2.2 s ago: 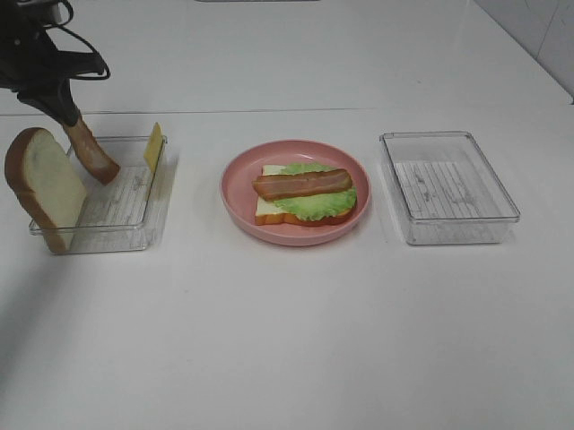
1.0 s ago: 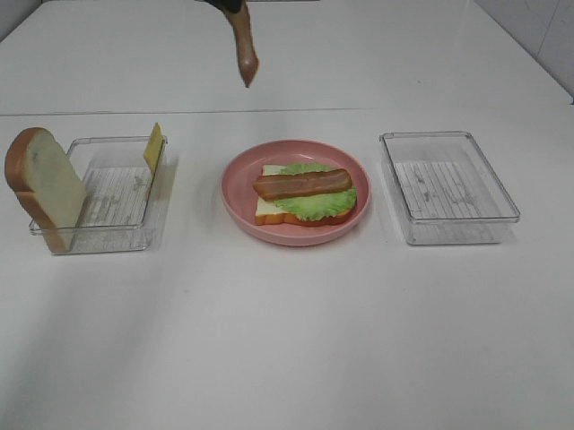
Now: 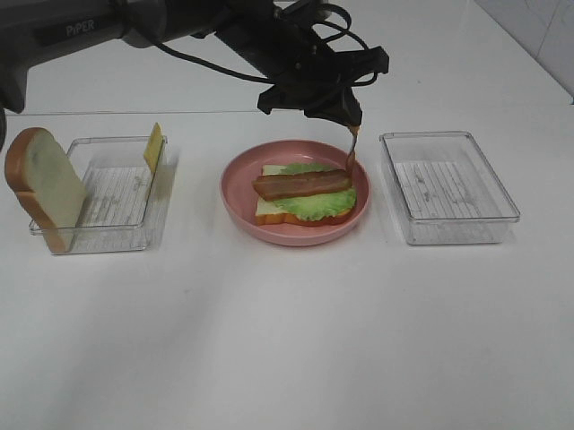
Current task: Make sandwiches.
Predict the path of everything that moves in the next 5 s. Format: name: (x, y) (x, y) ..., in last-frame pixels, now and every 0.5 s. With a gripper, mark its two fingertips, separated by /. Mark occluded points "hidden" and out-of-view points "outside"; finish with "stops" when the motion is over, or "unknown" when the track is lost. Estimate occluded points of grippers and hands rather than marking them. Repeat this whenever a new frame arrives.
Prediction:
bacon strip: (352, 148) (337, 156) (320, 173) (314, 176) (308, 180) (302, 184) stops
black robot gripper: (353, 126)/(359, 125) (341, 141)/(346, 139) (300, 161)/(306, 159) (280, 148)/(309, 150) (259, 134)/(312, 140) (239, 120)/(315, 131) (163, 76)/(242, 79) (105, 98)/(182, 97) (113, 139)/(187, 141) (114, 150)/(181, 153) (124, 154)/(172, 157)

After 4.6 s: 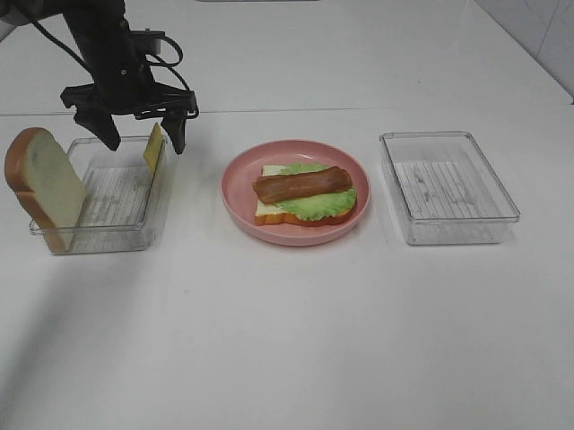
yellow cheese slice: (153, 148) (153, 149) (152, 150) (151, 154) (150, 143) (151, 94) (248, 70) (317, 107) (333, 152) (325, 171) (304, 174)
black robot gripper: (114, 150)/(179, 154) (127, 155)/(170, 158) (140, 160)/(161, 161) (147, 160)/(158, 161) (151, 144)/(156, 144) (150, 92)/(155, 91) (246, 69)/(251, 66) (320, 106)/(326, 102) (337, 151)/(343, 148) (320, 170)/(325, 167) (283, 169)/(301, 169)

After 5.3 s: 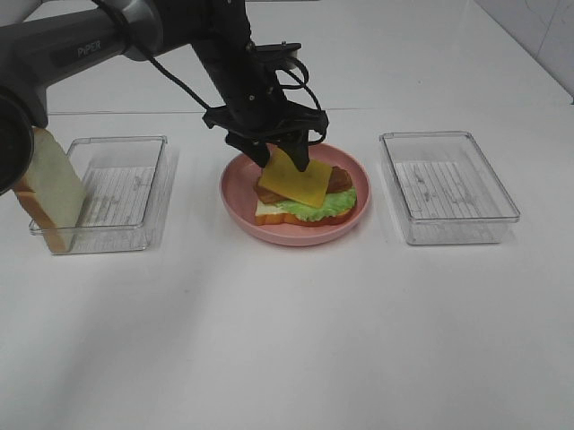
white bread slice: (46, 188) (46, 188) (46, 188) (46, 188) (46, 188) (46, 188) (46, 188) (47, 189) (45, 178) (44, 126) (122, 54)
black robot gripper: (265, 167)/(302, 171) (224, 128)/(294, 142) (171, 72)/(245, 94) (63, 27)/(138, 38) (0, 60)/(43, 66) (0, 107)/(52, 106) (4, 161)/(83, 158) (12, 175)/(70, 176) (17, 168)/(48, 172) (17, 120)/(47, 118) (94, 53)/(118, 40)

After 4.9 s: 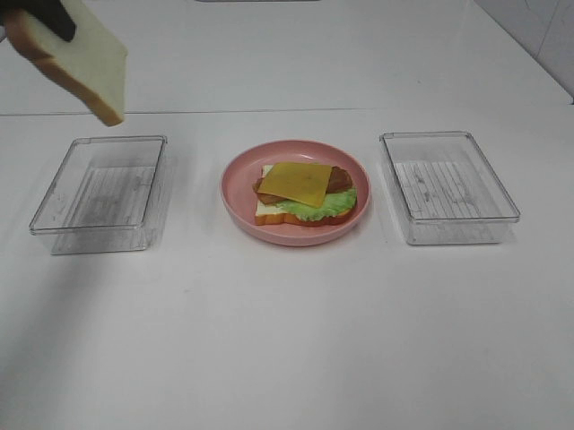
white bread slice: (72, 56) (231, 77) (303, 133) (314, 152) (313, 166) (308, 171) (299, 174) stops
black robot gripper: (45, 52)/(71, 40) (202, 82)/(225, 67) (278, 143)/(299, 127) (289, 162)/(310, 144) (287, 176)/(309, 158) (273, 175)/(303, 155) (241, 163)/(296, 136) (187, 117)/(252, 107) (98, 68)/(171, 71) (6, 54)/(13, 57) outside

